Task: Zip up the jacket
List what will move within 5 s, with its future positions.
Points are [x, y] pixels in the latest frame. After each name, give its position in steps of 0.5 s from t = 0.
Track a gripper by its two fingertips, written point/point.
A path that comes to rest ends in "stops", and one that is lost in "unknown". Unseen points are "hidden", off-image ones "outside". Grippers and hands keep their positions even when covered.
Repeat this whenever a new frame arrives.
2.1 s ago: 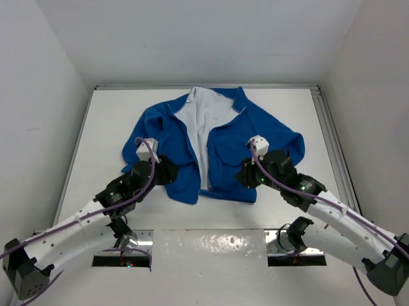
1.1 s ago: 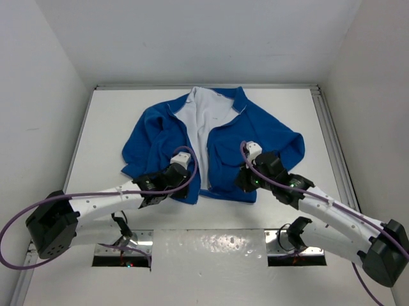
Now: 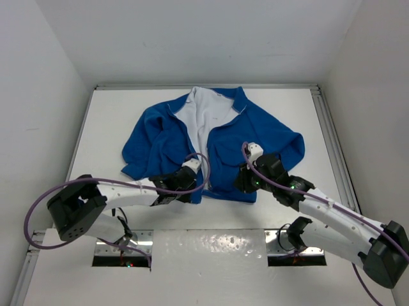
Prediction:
robot's left gripper: [188, 193]/[190, 194] [190, 196]/[198, 199] [193, 193]/[195, 194] [184, 188]/[197, 193] [193, 189]/[198, 191] [193, 191]/[196, 192] [192, 183]/[194, 184] stops
robot's right gripper: [233, 183]/[235, 182] [232, 183]/[235, 182] [232, 183]/[235, 182] [231, 184]/[234, 183] [231, 185]/[234, 184] [232, 183]/[232, 183] [208, 178]/[217, 178] [197, 184]/[202, 184] [198, 176]/[198, 176] [192, 174]/[192, 174] [189, 175]/[189, 175]

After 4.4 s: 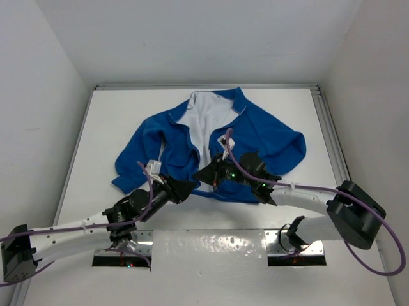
blue jacket with white lining: [210, 146] [209, 146] [209, 147] [209, 147] [209, 147] [209, 147] [209, 151] [208, 156] [208, 146] [204, 133] [204, 144]
robot's left gripper: [192, 180]/[196, 182] [192, 181]/[194, 182] [191, 182]/[193, 182] [190, 181]/[192, 182] [190, 182]/[192, 183] [191, 183]/[193, 184] [188, 179]/[190, 180] [183, 174]/[185, 175] [187, 175]/[190, 176] [180, 161]/[183, 162] [179, 168]/[182, 169]
robot's right gripper: [193, 174]/[193, 174] [189, 175]/[189, 175] [190, 176]/[190, 175] [210, 177]/[212, 176] [221, 187]/[229, 183] [226, 186]/[227, 185] [214, 186]/[214, 186] [204, 219]/[204, 219] [226, 151]/[226, 151] [210, 163]/[210, 163] [224, 212]/[232, 210]

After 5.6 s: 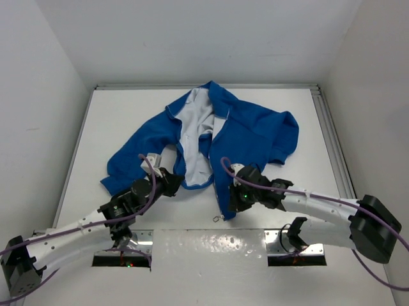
robot's right gripper: [228, 209]/[229, 208] [227, 210]/[235, 206] [228, 210]/[235, 206] [229, 211]/[235, 208] [228, 209]/[231, 208] [224, 211]/[234, 206] [224, 212]/[231, 208] [224, 209]/[226, 208] [222, 211]/[228, 209] [224, 211]/[224, 211] [221, 197]/[221, 197]

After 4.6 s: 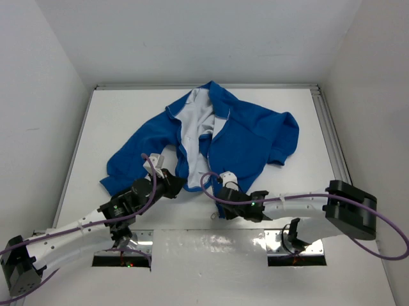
robot's left gripper: [183, 177]/[185, 178] [185, 177]/[187, 177] [186, 178]/[189, 179] [186, 178]/[188, 178] [185, 177]/[187, 178] [184, 177]/[187, 178] [184, 177]/[186, 178] [184, 177]/[186, 178] [189, 177]/[191, 177] [196, 168]/[199, 168] [202, 165]/[205, 166]
robot's right gripper: [224, 210]/[224, 210] [219, 198]/[219, 198] [224, 202]/[225, 202] [219, 202]/[219, 202] [220, 215]/[226, 207] [219, 213]/[224, 205] [221, 213]/[225, 208] [222, 212]/[222, 212] [217, 190]/[217, 190] [215, 171]/[215, 171] [215, 170]/[215, 170]

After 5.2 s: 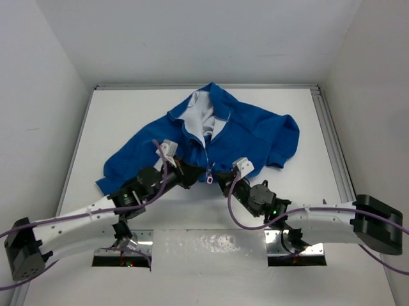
blue jacket with white lining: [202, 140] [201, 141] [201, 141] [201, 141] [201, 141] [201, 141] [201, 141] [201, 141] [201, 142] [201, 144] [201, 148]
robot's left gripper: [203, 166]/[205, 167] [198, 164]/[201, 165] [205, 163]/[207, 164] [208, 164]/[210, 165] [209, 164]/[211, 165] [210, 166]/[212, 167] [210, 168]/[212, 170] [210, 171]/[212, 173] [206, 174]/[208, 175] [207, 181]/[209, 182] [207, 202]/[209, 203]
robot's right gripper: [215, 172]/[215, 172] [218, 169]/[218, 169] [217, 171]/[217, 171] [217, 171]/[217, 171] [219, 170]/[219, 170] [219, 170]/[219, 170] [219, 170]/[219, 170] [217, 168]/[217, 168] [216, 167]/[216, 167] [216, 171]/[216, 171] [220, 178]/[220, 178]

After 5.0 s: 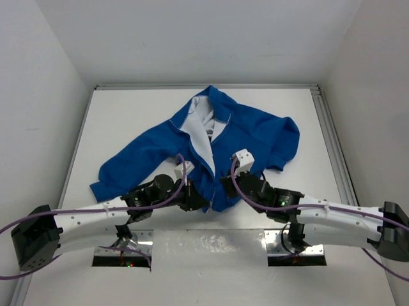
robot's left gripper: [207, 202]/[209, 203] [205, 200]/[207, 200] [206, 201]/[208, 202] [208, 198]/[209, 198] [208, 197]/[209, 198] [206, 197]/[208, 197] [202, 198]/[203, 198] [197, 197]/[198, 197] [198, 199]/[199, 199] stops
robot's right gripper: [220, 179]/[220, 178] [209, 217]/[210, 213] [209, 207]/[215, 195] [213, 200]/[220, 189] [221, 190]/[225, 186] [227, 187]/[228, 187] [218, 201]/[219, 200] [206, 224]/[211, 218] [209, 206]/[214, 203] stops

